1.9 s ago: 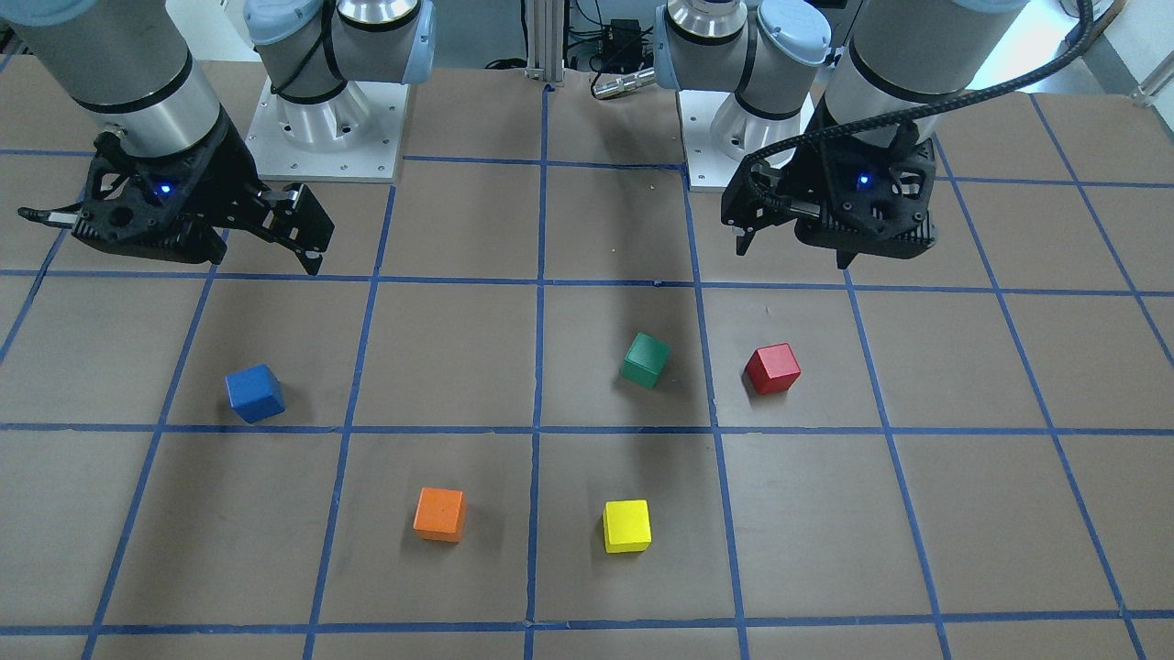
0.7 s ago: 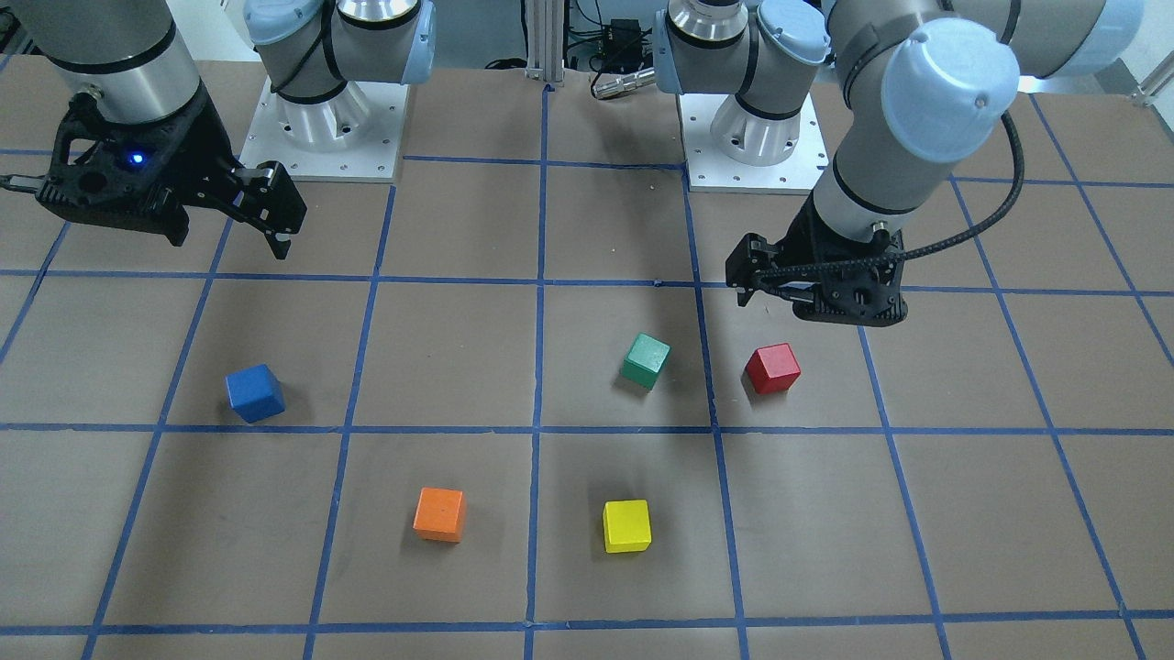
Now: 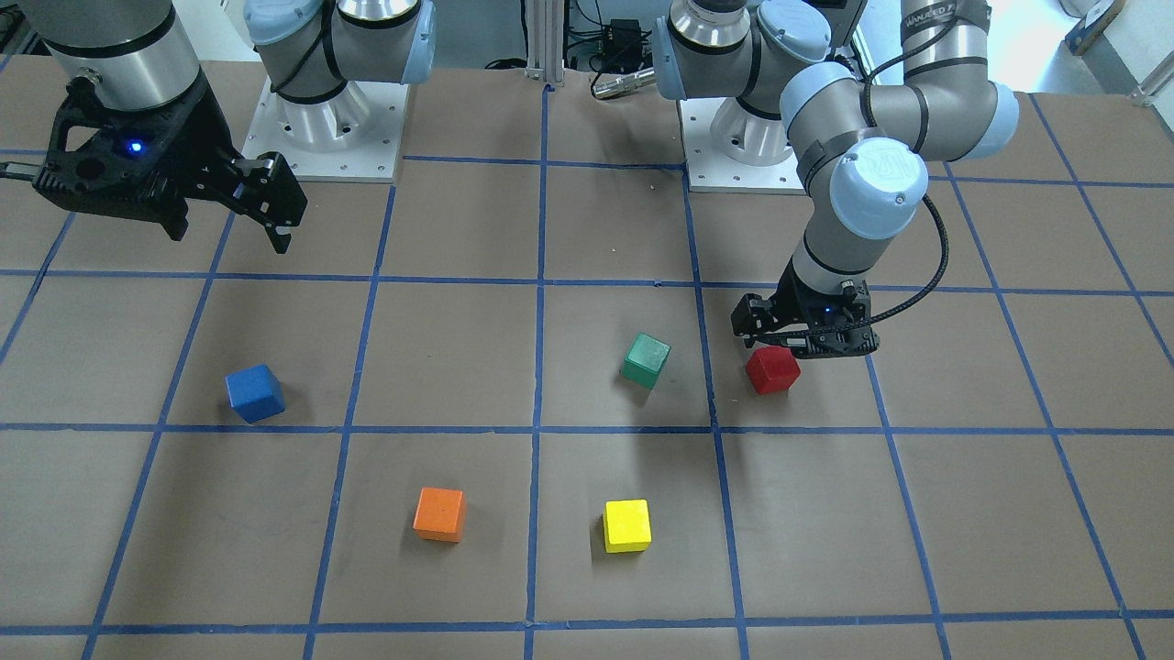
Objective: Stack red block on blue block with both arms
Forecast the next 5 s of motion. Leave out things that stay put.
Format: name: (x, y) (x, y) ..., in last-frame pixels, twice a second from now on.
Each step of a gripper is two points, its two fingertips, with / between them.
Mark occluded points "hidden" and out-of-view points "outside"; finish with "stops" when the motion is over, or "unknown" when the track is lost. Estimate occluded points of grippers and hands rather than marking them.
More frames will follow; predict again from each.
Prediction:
red block: (772, 368) (772, 368) (745, 374) (715, 380) (685, 386) (629, 401) (569, 418) (532, 429) stops
robot's left gripper: (813, 338)/(749, 342) (804, 347)/(747, 355) (801, 372)/(756, 379) (803, 377)/(766, 380) (723, 390)/(683, 385) (595, 399)/(554, 392) (560, 426)/(521, 420) (573, 432)/(507, 424) (675, 416)/(598, 409) (799, 324)/(716, 312) (821, 261)/(732, 249)
robot's right gripper: (282, 247)/(187, 236) (281, 246)/(186, 234) (283, 247)/(188, 235) (279, 249)/(184, 237) (276, 250)/(180, 237) (270, 251)/(175, 238) (268, 253)/(173, 238) (271, 253)/(175, 239) (294, 265)/(203, 253) (356, 334)/(270, 330) (460, 401)/(381, 402)

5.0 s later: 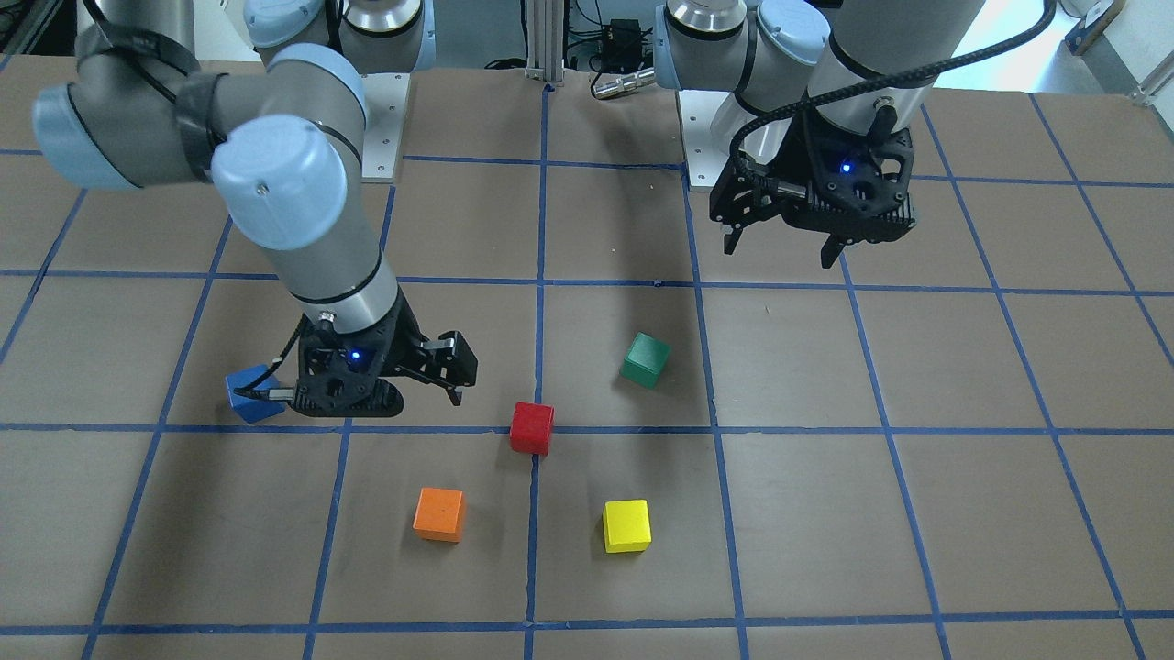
red block: (532, 429) (532, 429) (532, 429) (532, 429) (532, 429) (434, 407) (321, 382) (237, 365) (213, 365) (221, 372) (229, 379)
robot's left gripper: (820, 262)/(732, 250) (834, 250)/(743, 240) (838, 220)/(744, 209) (838, 205)/(745, 194) (846, 240)/(750, 229) (854, 239)/(758, 230) (853, 252)/(756, 244) (845, 254)/(749, 244) stops
robot's right gripper: (455, 397)/(376, 398) (531, 420)/(458, 421) (555, 424)/(487, 424) (566, 431)/(500, 433) (552, 437)/(513, 439) (522, 435)/(481, 435) (389, 395)/(343, 396) (251, 366)/(204, 372) (240, 364)/(194, 375) (250, 376)/(205, 388) (257, 383)/(212, 395)

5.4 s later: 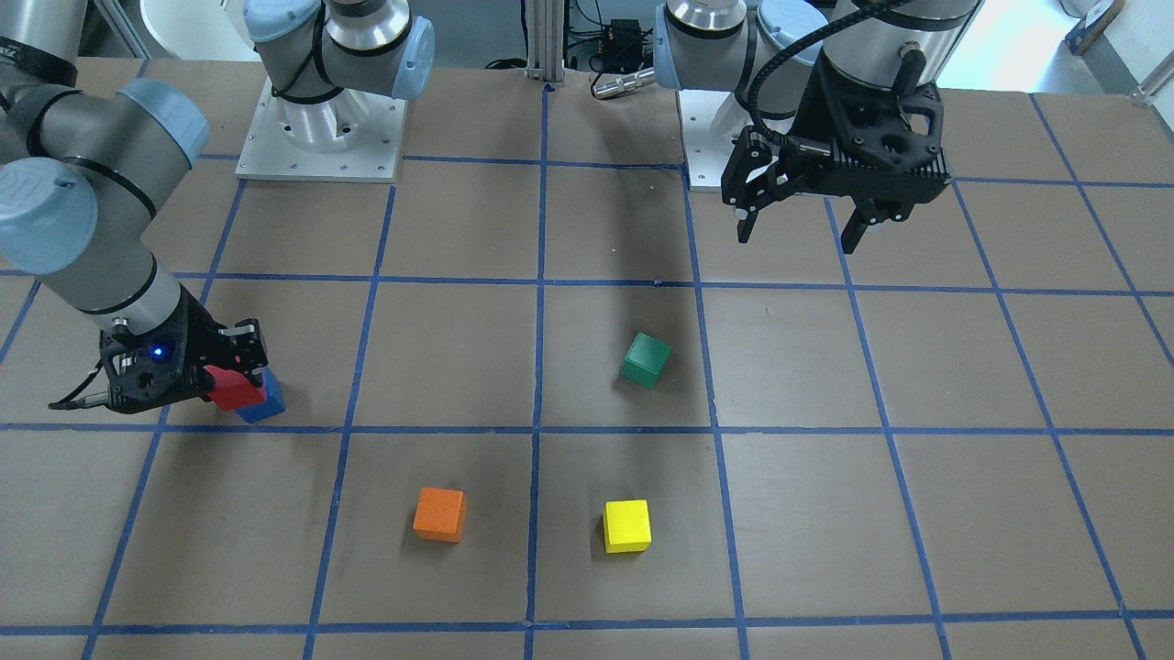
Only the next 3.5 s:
robot's right gripper: (258, 384)/(214, 396) (256, 385)/(211, 397) (256, 386)/(212, 398) (264, 383)/(202, 400) (261, 378)/(184, 397) (234, 330)/(150, 342) (255, 253)/(159, 255) (323, 242)/(229, 240)

